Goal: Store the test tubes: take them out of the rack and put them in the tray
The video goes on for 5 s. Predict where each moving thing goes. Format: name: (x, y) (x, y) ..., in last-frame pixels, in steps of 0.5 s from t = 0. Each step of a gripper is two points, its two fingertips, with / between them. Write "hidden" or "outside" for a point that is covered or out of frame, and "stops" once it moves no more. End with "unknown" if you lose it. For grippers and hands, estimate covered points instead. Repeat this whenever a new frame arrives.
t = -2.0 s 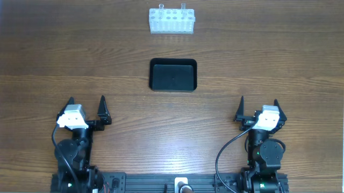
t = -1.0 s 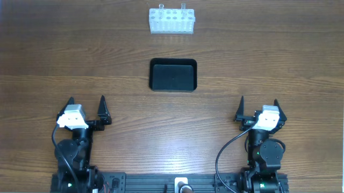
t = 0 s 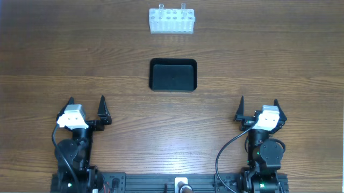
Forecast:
left gripper: (71, 97)/(103, 95) (71, 95)/(103, 94) (91, 66)/(123, 65) (119, 33)/(150, 33) (131, 23)/(161, 22) (140, 18)/(167, 18) (148, 13)/(174, 13) (149, 8)/(174, 8) (152, 9)/(172, 9) (156, 10)/(169, 10) (160, 10)/(166, 10)

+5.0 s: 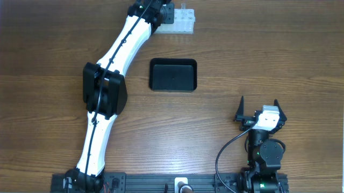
clear test tube: (161, 17) (162, 17) (163, 17) (163, 17) (163, 16) (157, 8) (158, 31) (159, 54) (159, 72) (157, 74) (157, 75)
left gripper: (160, 10)/(166, 10) (161, 10)/(165, 10) (161, 10)/(165, 10) (161, 10)/(166, 10) (161, 9)/(165, 9) (155, 1)/(160, 1) (156, 23)/(161, 23) (157, 44)/(162, 44) (157, 62)/(162, 62) (154, 64)/(159, 64) (154, 65)/(160, 65)

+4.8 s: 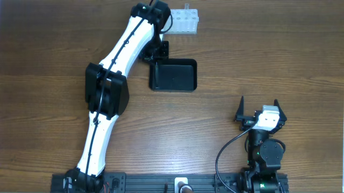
clear test tube: (157, 75) (157, 75) (160, 75) (162, 76) stops
left gripper: (154, 65)/(159, 65) (154, 65)/(160, 65) (153, 52)/(162, 52) (153, 38)/(164, 38) (153, 22)/(166, 22) (157, 5)/(169, 5) (158, 4)/(169, 4) (161, 6)/(170, 6) (162, 6)/(169, 6) stops

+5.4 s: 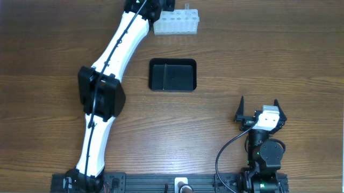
clear test tube: (163, 8) (155, 14) (157, 55) (158, 68) (158, 73) (158, 74) (159, 75) stops
left gripper: (161, 1)/(165, 1) (152, 5)/(157, 5) (155, 45)/(160, 45) (156, 58)/(161, 58) (156, 63)/(161, 63) (156, 64)/(161, 64) (154, 63)/(163, 63) (149, 54)/(159, 54) (116, 46)/(136, 45) (80, 50)/(111, 48) (62, 79)/(95, 76)

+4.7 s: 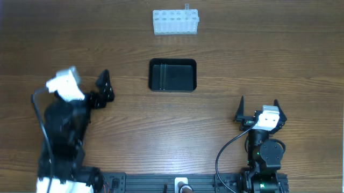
left gripper: (72, 70)/(106, 69) (56, 84)/(87, 80) (63, 92)/(92, 88) (67, 97)/(98, 94) stops
right gripper: (242, 96)/(276, 99) (242, 96)/(276, 99) (242, 96)/(276, 99) (242, 96)/(276, 99) (242, 96)/(276, 99) (242, 96)/(276, 99) (240, 99)/(274, 101) (261, 87)/(301, 89) (225, 44)/(263, 43) (195, 12)/(228, 12) (181, 14)/(214, 14)

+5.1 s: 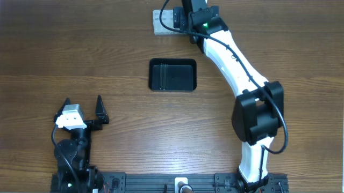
clear test tube: hidden hidden hidden hidden hidden hidden hidden hidden hidden (180, 63) (183, 71)
right gripper: (178, 14)/(210, 14) (176, 14)/(205, 14) (177, 15)/(201, 15) (180, 16)/(196, 16) (184, 16)/(192, 16) (185, 16)/(189, 16) (184, 15)/(188, 15) (183, 14)/(188, 14) (183, 22)/(187, 22) (178, 59)/(183, 59) (181, 66)/(186, 66)

